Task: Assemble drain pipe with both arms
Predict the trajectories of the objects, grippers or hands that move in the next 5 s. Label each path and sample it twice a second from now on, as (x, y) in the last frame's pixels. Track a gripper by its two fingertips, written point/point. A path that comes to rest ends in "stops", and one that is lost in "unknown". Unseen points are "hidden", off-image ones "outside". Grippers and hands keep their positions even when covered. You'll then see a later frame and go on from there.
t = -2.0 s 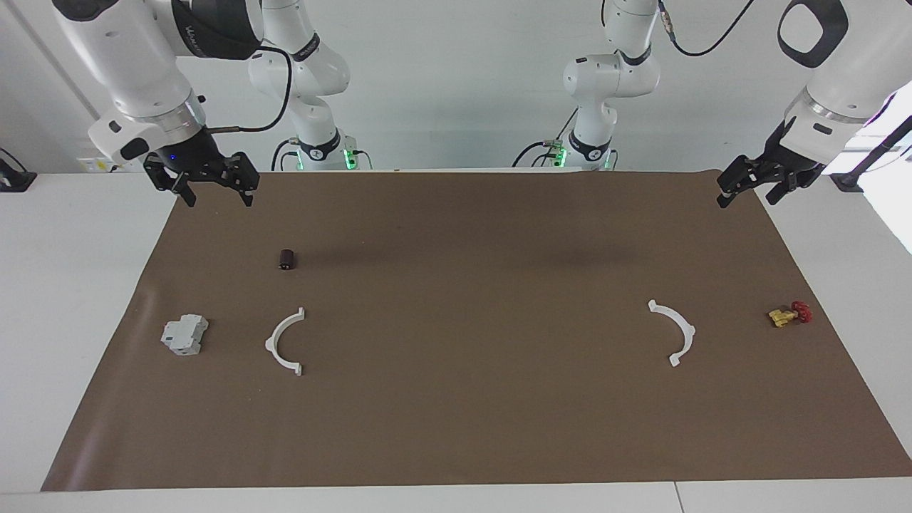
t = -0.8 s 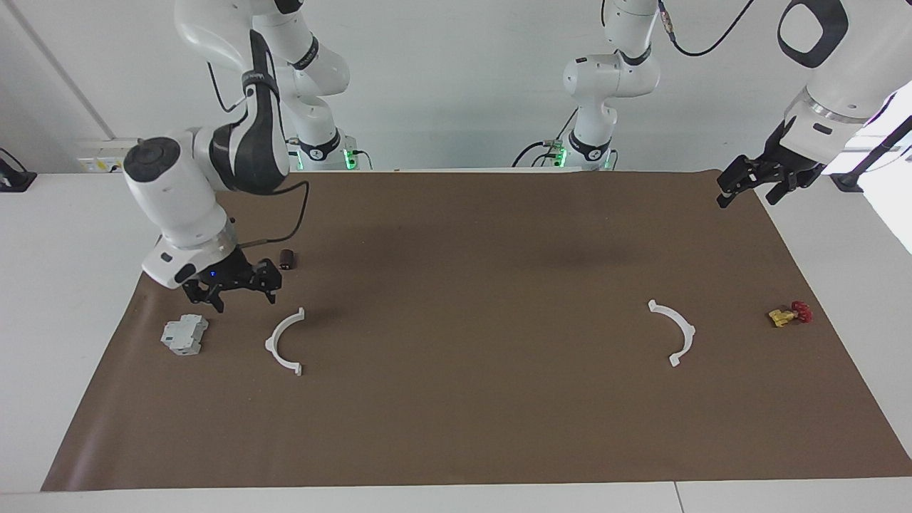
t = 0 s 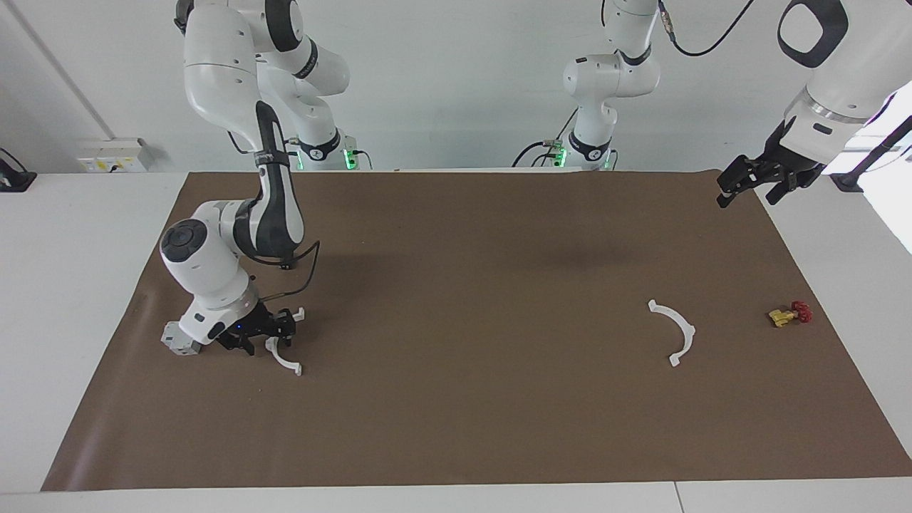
white half-ring pipe clamp: (285, 342) (285, 342) (299, 338) (392, 324) (440, 320) (460, 317) stops
white half-ring pipe clamp: (673, 332) (673, 332) (673, 332) (673, 332) (673, 332) (673, 332) (673, 332) (673, 332) (673, 332) (670, 331) (643, 325)
robot's left gripper: (725, 203)/(771, 200) (725, 203)/(771, 200) (725, 203)/(771, 200) (721, 201)/(766, 198) (725, 211)/(770, 207) (714, 255)/(757, 251) (689, 306)/(729, 302) (673, 320)/(706, 317) (677, 330)/(696, 329) (685, 332)/(694, 332) (654, 324)/(663, 323)
robot's right gripper: (252, 352)/(287, 344) (258, 353)/(285, 347) (279, 347)/(289, 345) (418, 319)/(427, 317) (439, 326)/(448, 323) (440, 329)/(448, 326) (431, 332)/(458, 324) (336, 280)/(385, 275) (249, 193)/(303, 194) (230, 202)/(282, 201) (230, 198)/(282, 198)

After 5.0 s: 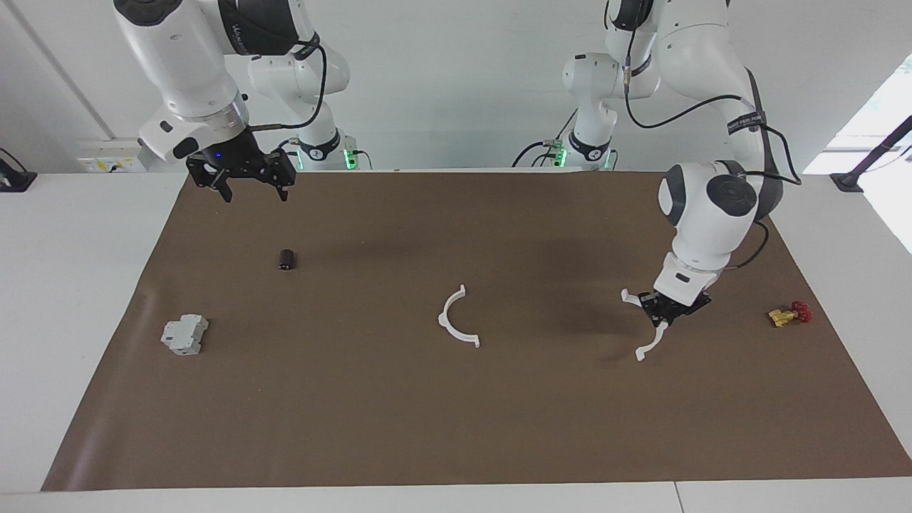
white half-ring pipe clamp: (646, 325) (567, 322) (522, 325) (507, 324) (494, 320) (488, 317) stops
robot's left gripper: (657, 324)/(666, 323) (578, 319)/(587, 317) (530, 323)/(539, 321) (516, 324)/(524, 322) (504, 318)/(512, 316) (499, 314)/(507, 312) (494, 312)/(502, 309) (491, 311)/(499, 309) (488, 314)/(506, 309) (490, 315)/(526, 305) (531, 314)/(568, 303)
robot's right gripper: (230, 198)/(282, 198) (222, 200)/(274, 201) (209, 201)/(260, 203) stops

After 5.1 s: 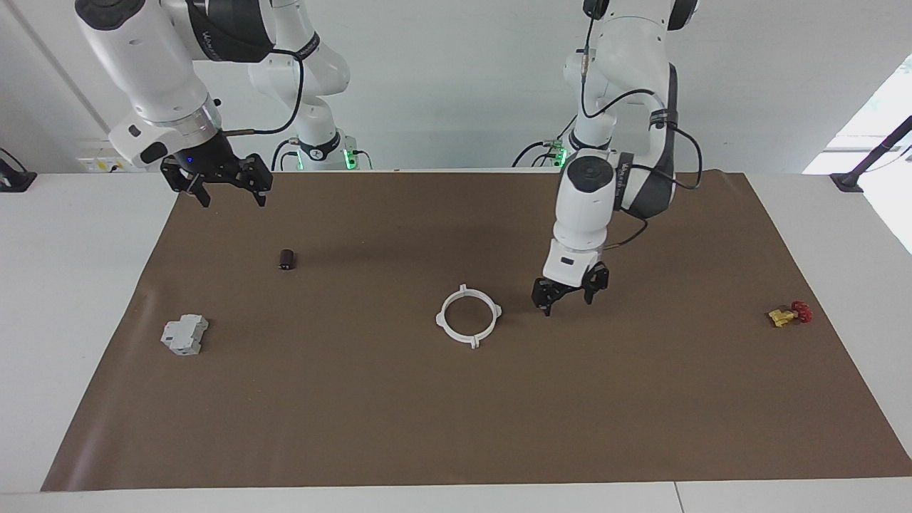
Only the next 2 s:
robot's left gripper: (552, 313)/(590, 302) (634, 292)/(675, 285) (696, 247)/(741, 242) (724, 208)/(770, 205) (722, 193)/(769, 191)

